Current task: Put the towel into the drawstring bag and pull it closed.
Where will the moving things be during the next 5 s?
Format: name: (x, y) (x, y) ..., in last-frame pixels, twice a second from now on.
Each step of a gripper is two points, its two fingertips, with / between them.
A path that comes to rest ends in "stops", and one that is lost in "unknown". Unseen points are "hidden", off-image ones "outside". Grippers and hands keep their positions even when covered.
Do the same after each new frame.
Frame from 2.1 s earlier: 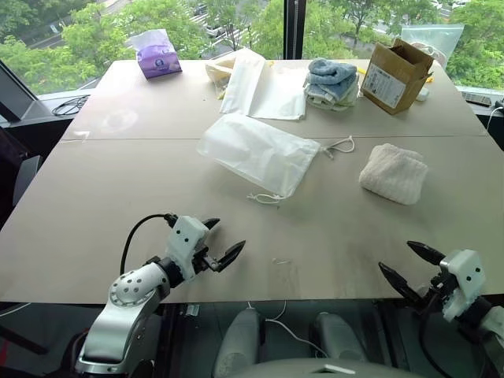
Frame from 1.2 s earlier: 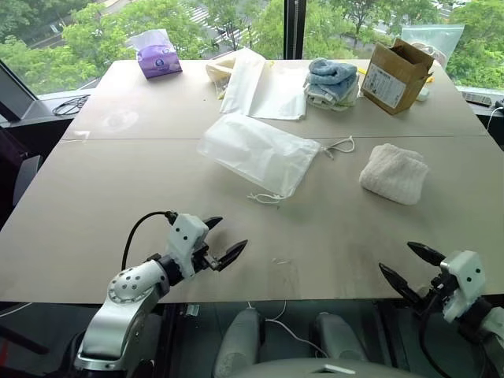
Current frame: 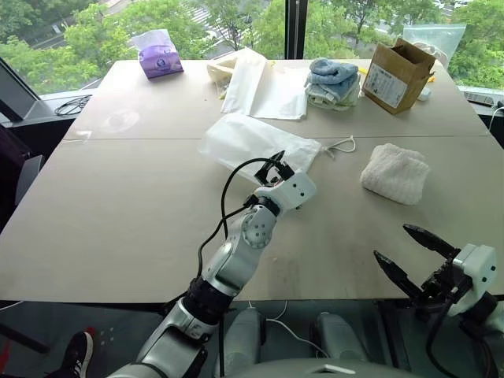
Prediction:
white drawstring bag: (260, 154) (254, 149) (246, 141) (237, 131) (235, 125) (234, 123) (242, 122) (267, 121) (291, 118) (293, 94) (285, 99)
cream towel: (394, 173) (394, 173) (394, 173) (393, 172) (390, 163) (385, 148) (373, 147) (343, 151) (319, 155) (326, 153) (324, 147)
left gripper: (284, 150)/(299, 180) (277, 154)/(287, 172) (269, 153)/(274, 161) (254, 137)/(258, 140) (247, 124)/(251, 125) (243, 121)/(247, 122) (249, 121)/(253, 124) (274, 125)/(278, 129) (300, 132)/(304, 137) (306, 146)/(310, 151) (308, 156)/(311, 162)
right gripper: (403, 225)/(374, 250) (410, 223)/(379, 242) (419, 221)/(386, 232) (411, 199)/(390, 196) (399, 168)/(396, 161) (400, 153)/(398, 146) (387, 153)/(384, 147) (356, 157)/(353, 151) (328, 159)/(326, 152) (329, 154)/(331, 147) (326, 149)/(327, 143)

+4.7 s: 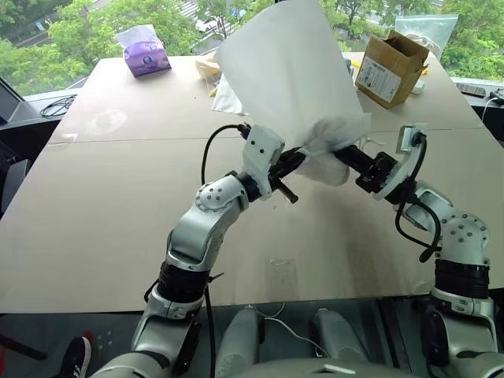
white drawstring bag: (290, 80) (282, 112) (273, 153) (251, 160) (269, 144) (283, 134) (281, 133) (280, 135) (279, 132) (281, 132) (273, 139)
cream towel: (330, 150) (320, 144) (314, 145) (332, 151) (359, 141) (368, 170) (363, 174) (353, 168) (352, 152) (346, 126) (335, 132)
left gripper: (302, 149)/(306, 155) (312, 162)/(315, 166) (319, 172)/(322, 176) (300, 157)/(303, 160) (293, 143)/(296, 146) (289, 142)/(292, 145) (293, 139)/(296, 142) (293, 139)/(295, 143) (289, 136)/(291, 139) (295, 133)/(298, 136) (302, 127)/(304, 130)
right gripper: (335, 154)/(336, 146) (321, 146)/(320, 140) (313, 145)/(312, 140) (339, 149)/(338, 143) (373, 140)/(372, 133) (383, 173)/(381, 168) (370, 169)/(366, 165) (350, 169)/(346, 168) (367, 163)/(366, 160) (369, 147)/(373, 141) (351, 152)/(355, 145)

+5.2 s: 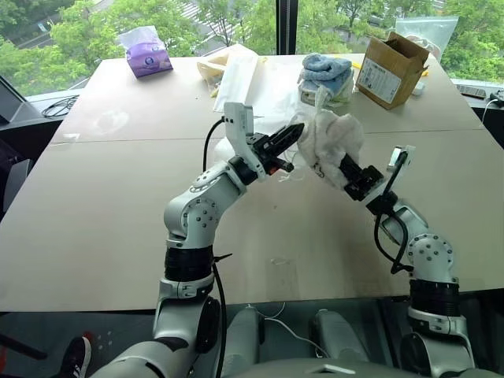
white drawstring bag: (268, 144) (278, 146) (265, 154) (265, 163) (267, 179) (262, 187) (266, 158) (288, 138) (315, 127) (309, 122) (309, 120)
cream towel: (330, 146) (356, 145) (331, 149) (320, 150) (312, 157) (291, 160) (330, 132) (379, 151) (372, 186) (346, 189) (334, 168)
left gripper: (302, 123)/(304, 126) (306, 143)/(308, 146) (308, 141)/(309, 143) (316, 151)/(318, 154) (329, 170)/(331, 173) (326, 176)/(328, 180) (322, 165)/(324, 169) (309, 158)/(310, 162) (302, 152)/(301, 156) (289, 125)/(290, 129) (298, 141)/(300, 145)
right gripper: (340, 161)/(343, 154) (369, 151)/(366, 151) (333, 154)/(331, 158) (322, 155)/(320, 160) (318, 164)/(316, 168) (301, 169)/(300, 173) (341, 134)/(338, 138) (384, 154)/(380, 157) (378, 187)/(374, 192) (355, 190)/(351, 196) (338, 169)/(334, 173)

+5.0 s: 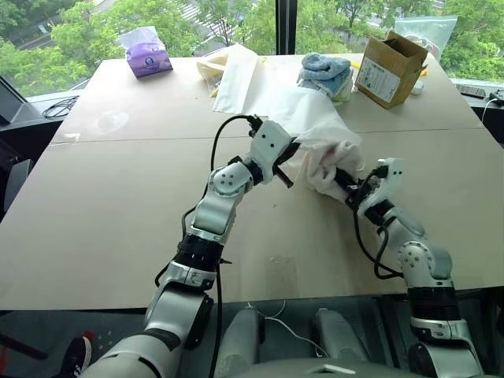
white drawstring bag: (309, 120) (298, 126) (291, 99) (276, 84) (277, 95) (274, 83) (272, 72) (272, 104) (271, 150) (267, 149) (263, 147)
cream towel: (334, 168) (313, 178) (323, 160) (331, 129) (324, 107) (327, 107) (330, 106) (324, 124) (313, 161) (310, 164) (292, 153)
left gripper: (298, 141)/(300, 145) (310, 152)/(313, 155) (317, 169)/(319, 172) (314, 163)/(317, 167) (327, 161)/(329, 164) (325, 157)/(327, 160) (324, 153)/(326, 156) (319, 159)/(321, 162) (311, 164)/(312, 166) (308, 169)/(310, 171) (314, 182)/(315, 184)
right gripper: (338, 169)/(334, 173) (316, 182)/(313, 185) (328, 160)/(324, 164) (345, 129)/(341, 134) (340, 103)/(336, 107) (337, 104)/(333, 108) (334, 105)/(330, 109) (331, 113)/(327, 116) (321, 144)/(315, 146) (315, 165)/(312, 167) (302, 156)/(299, 158)

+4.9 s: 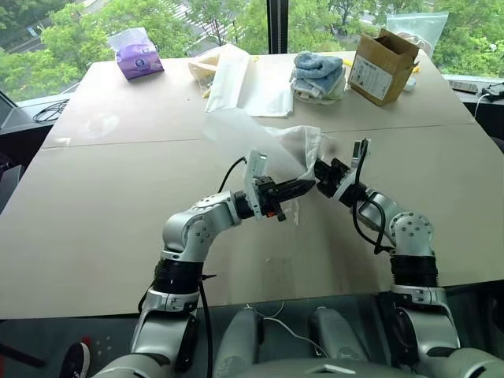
white drawstring bag: (266, 146) (249, 150) (250, 143) (252, 137) (260, 136) (259, 136) (252, 139) (240, 138) (262, 127) (306, 135) (333, 143)
cream towel: (295, 154) (280, 152) (295, 150) (310, 148) (315, 153) (305, 160) (292, 157) (282, 152) (292, 143) (316, 153) (330, 163)
left gripper: (313, 180)/(315, 183) (315, 187)/(317, 191) (295, 164)/(297, 167) (276, 140)/(278, 143) (282, 147)/(284, 151) (283, 152)/(285, 155) (294, 165)/(296, 168) (312, 183)/(314, 187) (313, 172)/(315, 175) (307, 156)/(309, 159) (303, 144)/(306, 147)
right gripper: (305, 157)/(302, 159) (290, 151)/(287, 154) (319, 151)/(308, 155) (348, 150)/(328, 156) (352, 145)/(344, 147) (322, 160)/(318, 162) (303, 155)/(300, 157) (293, 148)/(290, 151) (298, 133)/(287, 136) (324, 142)/(301, 145) (342, 151)/(317, 160)

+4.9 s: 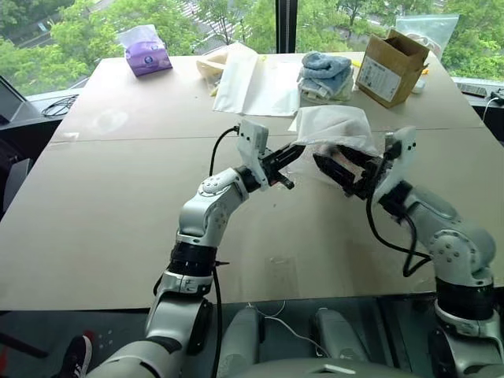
white drawstring bag: (333, 141) (334, 150) (335, 157) (337, 149) (340, 142) (366, 100) (375, 93) (360, 118) (362, 117) (366, 119) (366, 121)
cream towel: (331, 161) (329, 168) (328, 173) (333, 165) (338, 157) (368, 102) (375, 96) (361, 125) (360, 127) stops
left gripper: (303, 144)/(306, 147) (304, 143)/(308, 147) (306, 142)/(310, 146) (307, 134)/(310, 138) (308, 126)/(310, 129) (330, 66)/(332, 69) (341, 49)/(343, 53) (324, 83)/(326, 87) (321, 92)/(323, 95) (316, 96)/(328, 105) (303, 110)/(322, 123)
right gripper: (337, 145)/(313, 154) (364, 175)/(336, 185) (384, 203)/(354, 217) (392, 181)/(372, 190) (399, 159)/(390, 163) (452, 78)/(446, 80) (478, 47)/(472, 50) (464, 78)/(458, 80) (489, 58)/(484, 61) (487, 38)/(481, 41) (471, 27)/(465, 29)

